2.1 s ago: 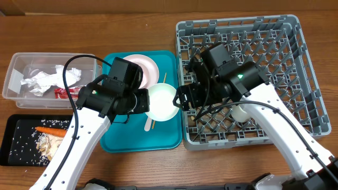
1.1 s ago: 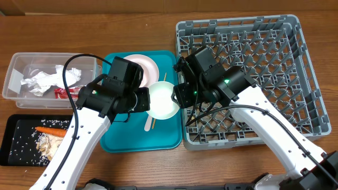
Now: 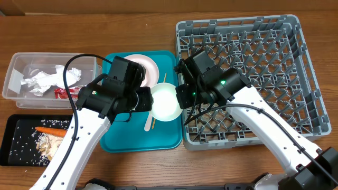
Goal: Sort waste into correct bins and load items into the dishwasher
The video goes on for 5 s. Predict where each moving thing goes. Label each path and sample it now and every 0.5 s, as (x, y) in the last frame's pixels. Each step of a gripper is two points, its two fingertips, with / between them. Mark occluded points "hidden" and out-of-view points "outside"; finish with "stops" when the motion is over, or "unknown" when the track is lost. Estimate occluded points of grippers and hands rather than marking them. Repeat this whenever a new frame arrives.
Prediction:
white bowl: (165, 102) (170, 93) (181, 66) (210, 35) (225, 24) (227, 26) (232, 31) (227, 39) (223, 41) (218, 44) (209, 56)
robot's left gripper: (144, 101)/(152, 101) (140, 96)/(160, 95) (136, 95)/(162, 93) stops
robot's right gripper: (179, 99)/(179, 99) (187, 88)/(187, 88) (202, 61)/(202, 61) (233, 33)/(233, 33) (242, 23)/(242, 23) (238, 25)/(238, 25) (241, 30)/(241, 30) (233, 38)/(234, 38) (231, 45)/(231, 45) (223, 48)/(225, 47) (213, 59)/(225, 49)

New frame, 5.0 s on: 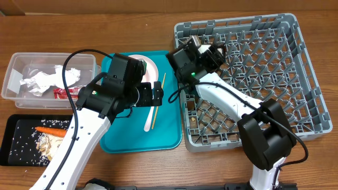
white bowl: (210, 55) (207, 62) (205, 64) (205, 64) (204, 64) (204, 64) (200, 70) stops
robot's left gripper: (136, 95)/(162, 93) (136, 95)/(162, 93) (136, 95)/(162, 93) (136, 95)/(162, 93) (136, 95)/(162, 93) (136, 94)/(162, 93) (136, 95)/(162, 93) (136, 95)/(162, 93) (125, 86)/(153, 84) (107, 78)/(129, 72) (117, 84)/(141, 80)
robot's right gripper: (213, 58)/(225, 49) (210, 75)/(229, 61) (205, 76)/(219, 69) (214, 52)/(214, 52) (209, 67)/(209, 67) (209, 50)/(209, 50) (209, 64)/(209, 64) (207, 76)/(219, 76) (207, 85)/(229, 85) stops

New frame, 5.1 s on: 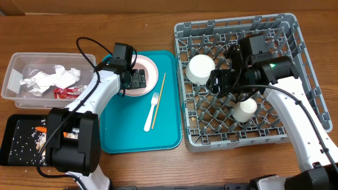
pink bowl: (138, 74) (138, 74) (139, 73) (139, 73) (139, 73) (139, 73) (140, 74) (140, 75) (141, 69) (162, 81) (172, 90)
robot's left gripper: (117, 84)/(141, 81) (122, 81)/(136, 80) (126, 80)/(134, 79) (126, 80)/(134, 79) (126, 80)/(134, 79) (127, 79)/(132, 78) (126, 80)/(132, 78) (129, 81)/(129, 81) (122, 69)/(122, 69) (148, 82)/(148, 82) (156, 91)/(156, 91)
robot's right gripper: (208, 87)/(229, 86) (208, 87)/(229, 86) (209, 87)/(230, 86) (209, 87)/(230, 86) (209, 87)/(230, 86) (209, 87)/(230, 86) (209, 87)/(230, 86) (208, 87)/(231, 86) (199, 86)/(222, 86) (180, 92)/(199, 88) (180, 94)/(198, 89)

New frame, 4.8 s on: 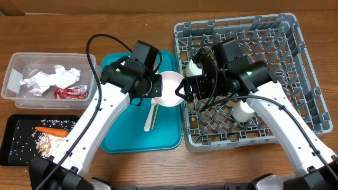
pink bowl: (168, 89) (176, 92) (180, 92) (181, 91) (189, 77) (199, 60) (224, 44) (257, 28) (255, 35) (252, 36) (250, 36)
robot's left gripper: (154, 89)/(154, 89) (160, 92)/(160, 92) (164, 91)/(165, 91) (164, 88)/(168, 88) (155, 85)/(175, 87) (143, 70)/(172, 76) stops
robot's right gripper: (177, 95)/(196, 90) (183, 91)/(200, 88) (189, 91)/(196, 90) (195, 90)/(196, 89) (195, 87)/(195, 87) (210, 67)/(210, 67) (252, 36)/(252, 36) (267, 33)/(267, 33) (266, 38)/(266, 38) (256, 39)/(257, 39) (260, 35)/(260, 35)

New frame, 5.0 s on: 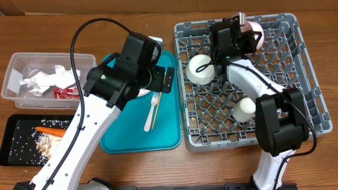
pink bowl: (250, 36) (247, 38) (240, 42) (234, 46) (232, 49) (230, 51) (229, 53) (228, 53) (227, 53) stops
robot's right gripper: (260, 35)/(260, 35) (255, 37)/(255, 37) (251, 38)/(251, 38) (229, 43)/(241, 37) (222, 45)/(239, 36) (212, 46)/(230, 37) (224, 44)/(243, 40) (248, 50)/(248, 50) (236, 53)/(236, 53) (225, 59)/(226, 59) (214, 84)/(218, 86)

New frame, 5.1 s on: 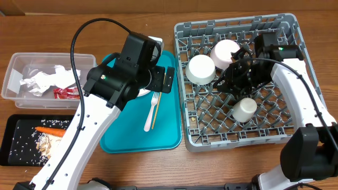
pink plate: (136, 75) (136, 75) (136, 75) (136, 75) (136, 75) (130, 76) (129, 77) (129, 77) (129, 77) (130, 77) (134, 77)
robot's left gripper: (141, 69)/(171, 76) (142, 69)/(171, 75) (112, 70)/(138, 70) (114, 75)/(137, 75) (115, 70)/(135, 70) (109, 77)/(130, 76) (123, 75)/(137, 74) (112, 74)/(124, 74) (102, 69)/(122, 69) (104, 72)/(123, 71) (113, 74)/(131, 73)
robot's right gripper: (214, 87)/(217, 89) (206, 101)/(207, 102) (206, 102)/(212, 103) (204, 102)/(219, 105) (198, 96)/(220, 100) (198, 95)/(220, 98) (198, 94)/(220, 98) stops

